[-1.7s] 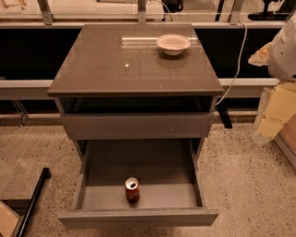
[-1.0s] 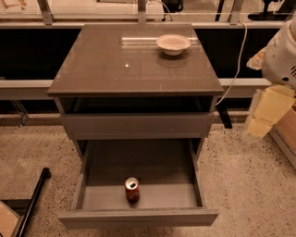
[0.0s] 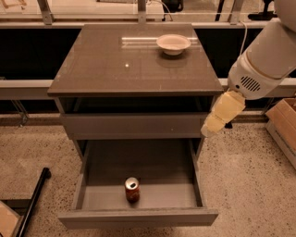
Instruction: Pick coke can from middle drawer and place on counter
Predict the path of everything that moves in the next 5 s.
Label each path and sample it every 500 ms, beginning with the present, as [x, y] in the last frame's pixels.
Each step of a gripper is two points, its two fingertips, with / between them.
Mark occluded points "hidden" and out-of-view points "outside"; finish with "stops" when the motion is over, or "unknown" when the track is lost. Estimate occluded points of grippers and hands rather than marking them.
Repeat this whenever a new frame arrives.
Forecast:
robot gripper with yellow fingers: [205, 134]/[233, 77] [189, 139]/[222, 87] [177, 142]/[214, 97] [167, 145]/[207, 108] [156, 148]/[200, 119] [145, 150]/[191, 131] [135, 156]/[182, 142] [129, 161]/[178, 151] [124, 165]/[172, 159] [117, 174]/[164, 172] [111, 180]/[156, 181]

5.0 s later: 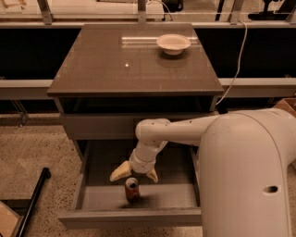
red coke can: [132, 190] [132, 190] [132, 190] [134, 190] [139, 187] [158, 164] [177, 141] [190, 124] [191, 116] [192, 109] [197, 92]
robot gripper with yellow fingers: [111, 180]/[156, 181] [108, 183]/[151, 188] [110, 187]/[146, 193] [116, 189]/[145, 194] [128, 185]/[149, 187] [148, 164]/[168, 162] [169, 142]/[186, 138] [183, 126]/[198, 119] [184, 119]/[199, 111] [184, 112]/[200, 103] [189, 96]/[205, 87]

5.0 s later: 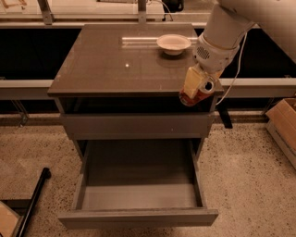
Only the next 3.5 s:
red coke can: [197, 92] [190, 60] [177, 50] [163, 50] [149, 51] [139, 51] [133, 52] [132, 52]
robot gripper with yellow fingers: [189, 96]/[205, 87] [181, 65]/[197, 56] [169, 53]/[183, 46] [156, 53]/[167, 46] [144, 55]/[154, 47] [135, 55]/[143, 47] [129, 56]/[138, 48] [127, 57]/[136, 48]

